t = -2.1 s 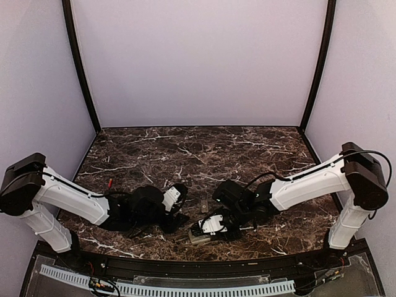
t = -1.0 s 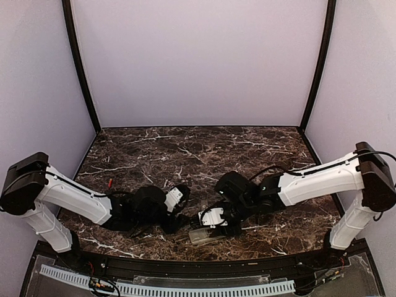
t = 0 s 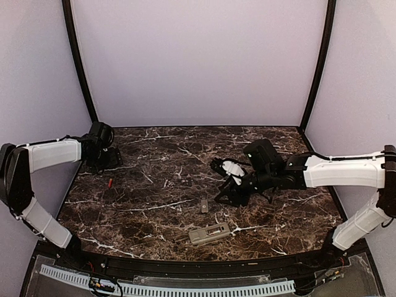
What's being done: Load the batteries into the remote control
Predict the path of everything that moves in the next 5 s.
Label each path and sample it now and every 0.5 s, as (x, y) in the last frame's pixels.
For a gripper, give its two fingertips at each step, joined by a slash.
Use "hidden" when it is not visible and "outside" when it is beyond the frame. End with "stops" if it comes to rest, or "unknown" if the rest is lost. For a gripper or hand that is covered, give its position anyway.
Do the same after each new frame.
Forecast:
red battery: (110, 183) (110, 183) (110, 183) (110, 183) hidden (156, 166) hidden hidden hidden hidden hidden
robot's left gripper: (101, 167)/(119, 161) (100, 182)/(115, 179) (108, 183)/(114, 182) (110, 184)/(114, 183) (112, 184)/(113, 184) (149, 170)/(150, 170) (204, 204)/(205, 205) (208, 227)/(209, 228) (210, 228)/(211, 229) (210, 231)/(211, 232) (210, 231)/(212, 233)
robot's right gripper: (216, 200)/(220, 190) (218, 199)/(223, 189) (219, 199)/(223, 189) (219, 199)/(224, 189) (220, 198)/(225, 188) (227, 187)/(233, 179) (235, 187)/(241, 183) (236, 188)/(243, 184) stops

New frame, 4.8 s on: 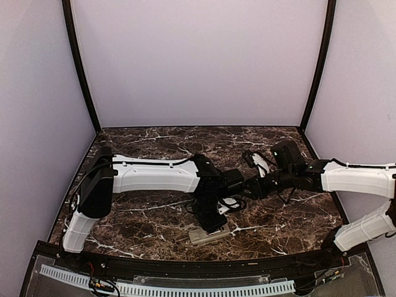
robot's left gripper: (211, 231)/(211, 232) (211, 229)/(214, 234) (209, 222)/(215, 231) (178, 220)/(183, 240) (195, 226)/(199, 246) (194, 229)/(198, 248) (198, 231)/(201, 246) stops
robot's right gripper: (237, 191)/(244, 187) (237, 192)/(244, 188) (237, 192)/(243, 188) (230, 205)/(230, 205) (210, 227)/(210, 227) (204, 230)/(204, 230) (204, 231)/(204, 231) (205, 232)/(205, 232) (209, 232)/(209, 232) (215, 230)/(215, 230) (214, 225)/(214, 225)

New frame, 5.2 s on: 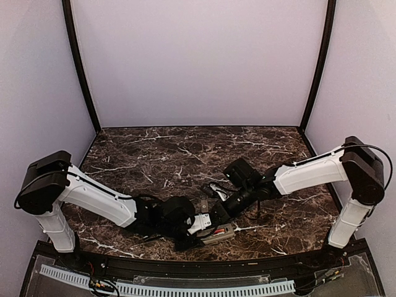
red battery: (218, 231) (218, 231) hidden hidden hidden hidden (212, 231) stops
grey remote control: (213, 235) (214, 235) (214, 235) (214, 235) (214, 235) (212, 235) (207, 235) stops
robot's left gripper: (200, 233)/(203, 246) (200, 233)/(203, 246) (200, 233)/(203, 245) (200, 233)/(203, 246) (199, 232)/(203, 245) (198, 231)/(202, 244) (193, 230)/(196, 244) (190, 229)/(195, 246) (185, 214)/(191, 234) (169, 191)/(183, 208) (169, 194)/(183, 211)
robot's right gripper: (207, 226)/(207, 226) (210, 229)/(210, 229) (210, 233)/(210, 233) (212, 232)/(212, 232) (213, 231)/(213, 231) (217, 228)/(217, 228) (218, 231)/(218, 231) (216, 227)/(217, 227) (205, 190)/(210, 186) (203, 201)/(206, 193) (201, 203)/(203, 197)

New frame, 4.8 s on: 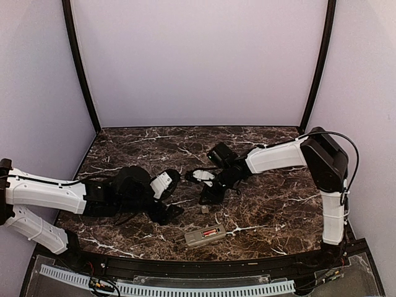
grey battery cover: (204, 206) (201, 207) (200, 208) (195, 193) (192, 180) (192, 176) (192, 180) hidden hidden hidden hidden
robot's left gripper: (169, 194)/(183, 210) (168, 194)/(182, 211) (169, 193)/(183, 210) (171, 188)/(187, 202) (175, 179)/(191, 183) (188, 182)/(194, 183) (193, 182)/(193, 182) (196, 185)/(196, 185) stops
robot's right gripper: (200, 203)/(203, 196) (202, 202)/(203, 199) (202, 201)/(202, 201) (200, 182)/(200, 182) (196, 172)/(196, 172) (195, 171)/(195, 171) (196, 174)/(197, 170) (203, 168)/(208, 161) (201, 188)/(208, 183) (195, 185)/(200, 183) (195, 187)/(199, 185)

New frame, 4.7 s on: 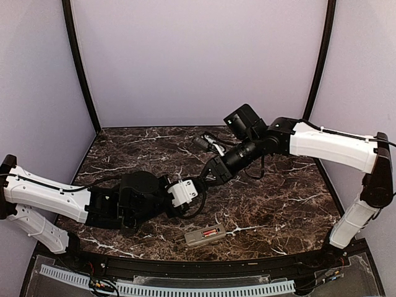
red battery: (210, 232) (210, 232) (210, 232) (210, 232) (210, 232) (211, 232) (219, 229) (233, 222) (233, 223) hidden (233, 222)
grey remote control: (205, 236) (205, 236) (205, 236) (205, 236) (205, 236) (206, 235) (214, 233) (230, 225) stops
grey battery cover: hidden hidden hidden (217, 208) (225, 211) (230, 214) (228, 209) hidden (234, 217) (234, 215) (235, 214)
robot's left gripper: (195, 184)/(195, 184) (195, 184)/(195, 185) (191, 179)/(199, 197) (184, 206)/(196, 228) (188, 225)/(198, 246) (188, 230)/(195, 247) (200, 231)/(205, 243) (214, 223)/(221, 235) stops
robot's right gripper: (196, 186)/(200, 185) (195, 187)/(197, 185) (196, 189)/(198, 187) (219, 206)/(219, 206) (224, 204)/(224, 203) (231, 208)/(231, 208) (229, 203)/(229, 203) (230, 205)/(230, 205) (234, 211)/(234, 211) stops

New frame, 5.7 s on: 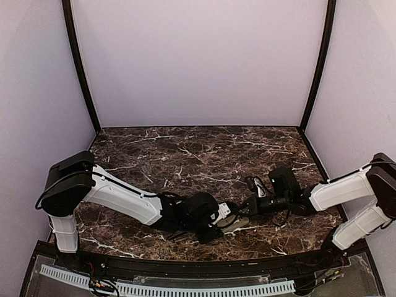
grey remote control: (230, 226) (230, 226) (230, 226) (230, 226) (230, 225) (232, 223) (234, 221) (236, 220) (238, 219) (240, 217) (241, 216)
grey battery cover: (234, 218) (234, 219) (234, 220) (234, 220) (234, 220) (237, 218) (239, 216) (240, 216) (242, 215) (244, 213) (245, 212)
robot's left gripper: (215, 222)/(221, 234) (215, 222)/(221, 234) (215, 223)/(221, 234) (214, 223)/(221, 234) (215, 223)/(221, 234) (216, 222)/(224, 233) (220, 220)/(228, 230) (221, 220)/(229, 229) (222, 219)/(230, 228) (226, 214)/(236, 225) (230, 212)/(239, 223)

